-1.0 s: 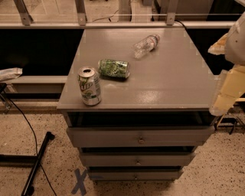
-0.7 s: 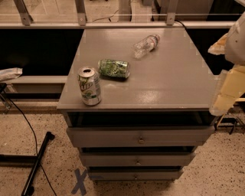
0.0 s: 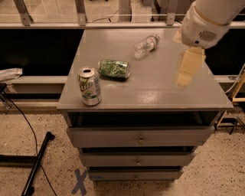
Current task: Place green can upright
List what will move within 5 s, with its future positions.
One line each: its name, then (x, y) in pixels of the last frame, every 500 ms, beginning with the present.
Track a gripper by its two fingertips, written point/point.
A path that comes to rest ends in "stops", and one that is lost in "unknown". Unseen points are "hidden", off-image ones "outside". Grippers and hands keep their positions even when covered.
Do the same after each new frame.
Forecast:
green can: (114, 69) (114, 69) (114, 69) (114, 69) (114, 69) (115, 68) (116, 65) (120, 53) (131, 38) (146, 34) (158, 39)
robot gripper: (181, 88)/(175, 39) (140, 79)/(137, 42) (118, 77)/(118, 47) (105, 76)/(107, 51) (98, 80)/(101, 57) (103, 78)/(106, 61) (106, 75)/(109, 60) (109, 61)/(111, 47) (118, 45)/(120, 31) (134, 36)/(135, 22) (147, 39)/(149, 25)

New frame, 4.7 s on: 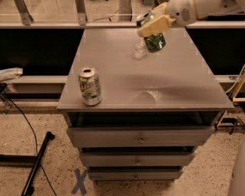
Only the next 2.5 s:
green can: (151, 33) (161, 42) (164, 50) (163, 59) (163, 65) (162, 69)
robot gripper: (139, 33)/(140, 20) (151, 41)/(153, 27) (155, 49)/(157, 36) (155, 57)/(158, 44) (155, 64)/(158, 52) (160, 75)/(168, 51)

